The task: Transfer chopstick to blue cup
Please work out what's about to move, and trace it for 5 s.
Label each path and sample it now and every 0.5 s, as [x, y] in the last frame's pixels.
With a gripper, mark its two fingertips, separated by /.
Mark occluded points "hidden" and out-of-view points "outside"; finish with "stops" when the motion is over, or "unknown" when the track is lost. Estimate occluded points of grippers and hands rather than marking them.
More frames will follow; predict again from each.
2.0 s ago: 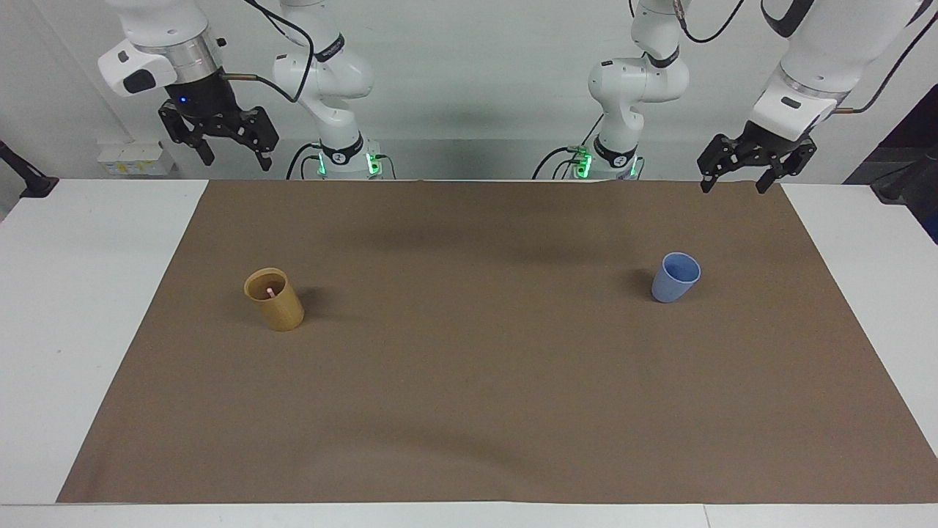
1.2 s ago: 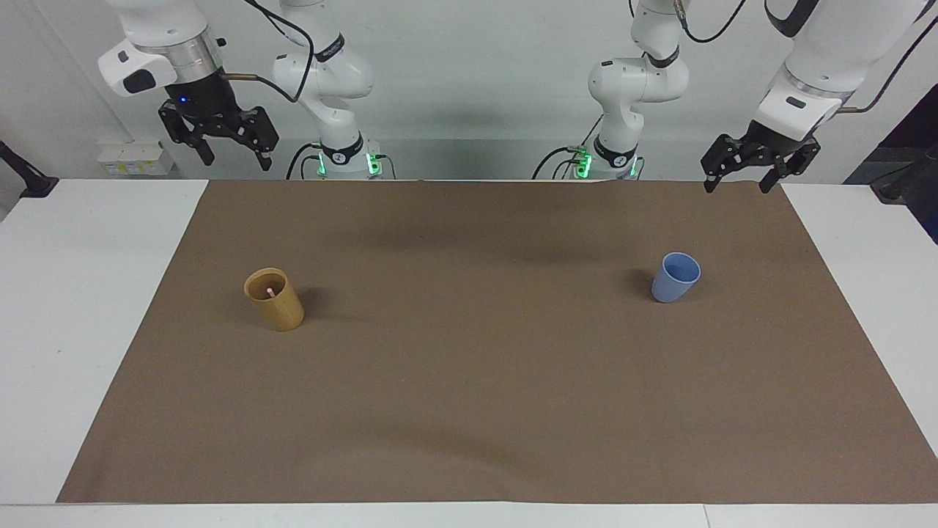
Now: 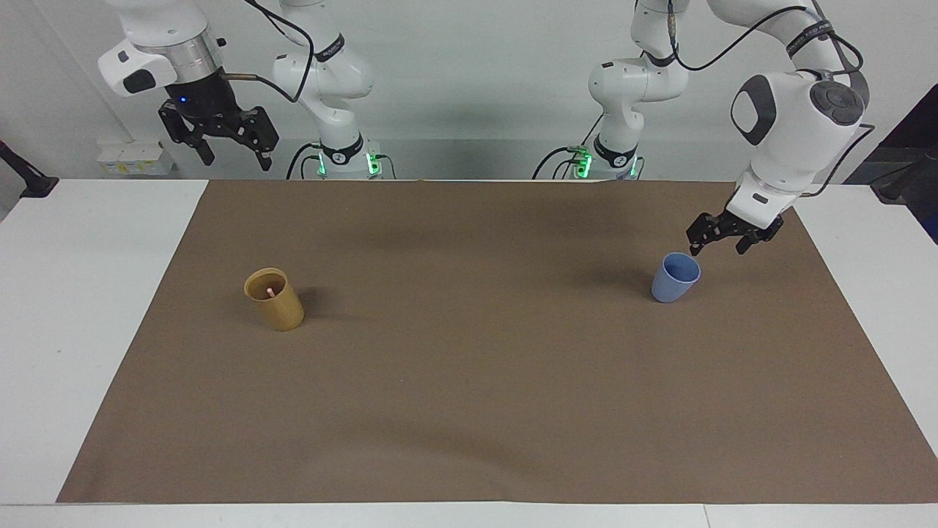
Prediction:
blue cup: [676, 277] [676, 277] [676, 277] [677, 277] [677, 277] [645, 278] [568, 271] [524, 263] [508, 263] stops
robot's left gripper: [696, 254]/[739, 252] [685, 271]/[725, 271] [685, 271]/[720, 273] [693, 275]/[707, 276] [697, 275]/[699, 275] [675, 276]/[677, 276] [589, 268]/[591, 268] [529, 258]/[531, 258] stops
robot's right gripper: [212, 162]/[266, 167] [210, 162]/[264, 167] [200, 161]/[253, 168] [198, 162]/[252, 167] [197, 162]/[251, 167] [197, 163]/[251, 168] [197, 163]/[251, 168] [196, 163]/[250, 168] [189, 163]/[243, 169] [195, 194]/[249, 199] [207, 244]/[261, 248]

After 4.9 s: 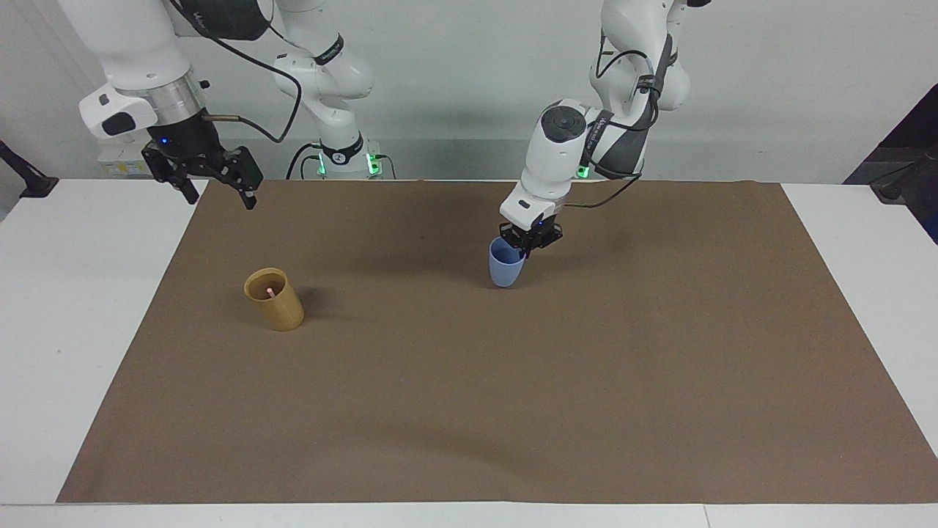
pink chopstick: [278, 305] [278, 305] [278, 305] [278, 305] [278, 305] [278, 305] [278, 305] hidden [269, 287] [246, 257] [251, 260]
robot's left gripper: [523, 257]/[525, 257] [523, 258]/[525, 258] [520, 258]/[524, 257] [503, 255]/[539, 254] [532, 229]/[574, 227] [605, 212]/[650, 211] [660, 210]/[707, 211] [677, 209]/[723, 211] [686, 207]/[732, 210] [692, 206]/[740, 210] [693, 203]/[741, 208]
robot's right gripper: [205, 237]/[259, 241] [238, 280]/[293, 281] [242, 301]/[293, 303] [253, 296]/[291, 296] [265, 292]/[284, 291] [267, 297]/[281, 296] [266, 301]/[278, 300] [267, 298]/[273, 298] [238, 273]/[244, 273] [225, 244]/[230, 244] [230, 247]/[236, 247]

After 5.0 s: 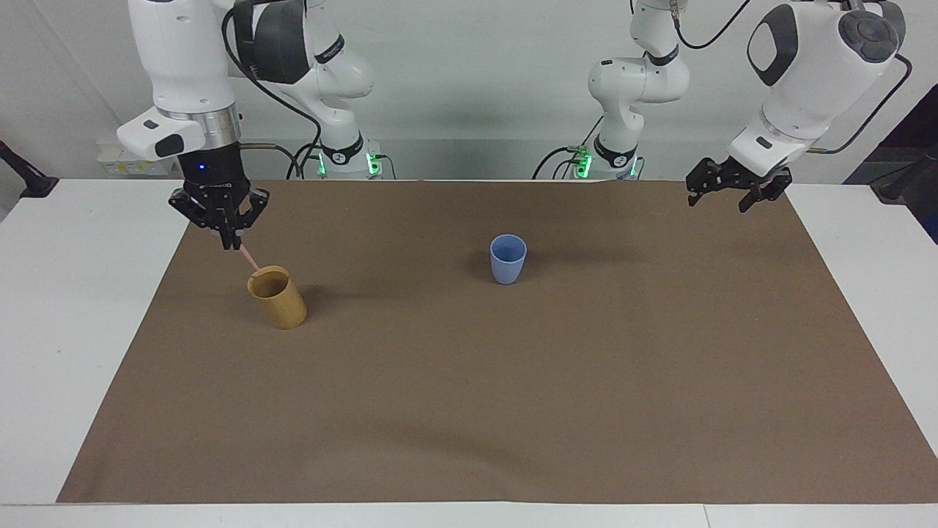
pink chopstick: [251, 260] [255, 257] [285, 252] [405, 227] [450, 208] [483, 222] [497, 232] [504, 241] [505, 246] stops
robot's right gripper: [230, 247]/[236, 247] [238, 242]/[244, 242] [302, 236]/[308, 236] [382, 216]/[387, 215] [422, 196]/[427, 196] [460, 205]/[465, 205] [484, 221]/[489, 221] [489, 227]/[494, 227] [490, 233]/[495, 233] [493, 233]/[498, 234] [499, 239]/[504, 239]

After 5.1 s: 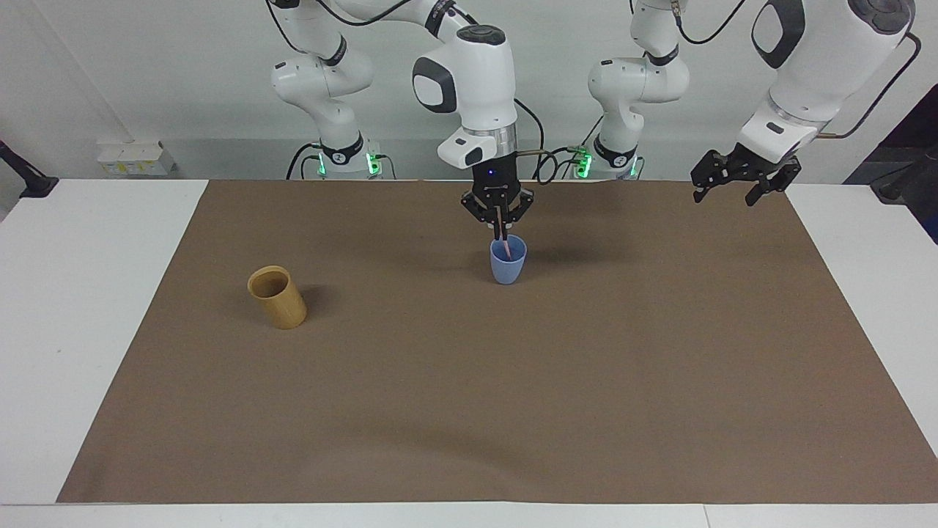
robot's right gripper: [499, 239]/[504, 239] [499, 239]/[503, 239] [496, 240]/[503, 240] [486, 239]/[512, 239] [444, 228]/[490, 231] [334, 193]/[383, 203] [265, 182]/[319, 189] [238, 185]/[294, 191] stops

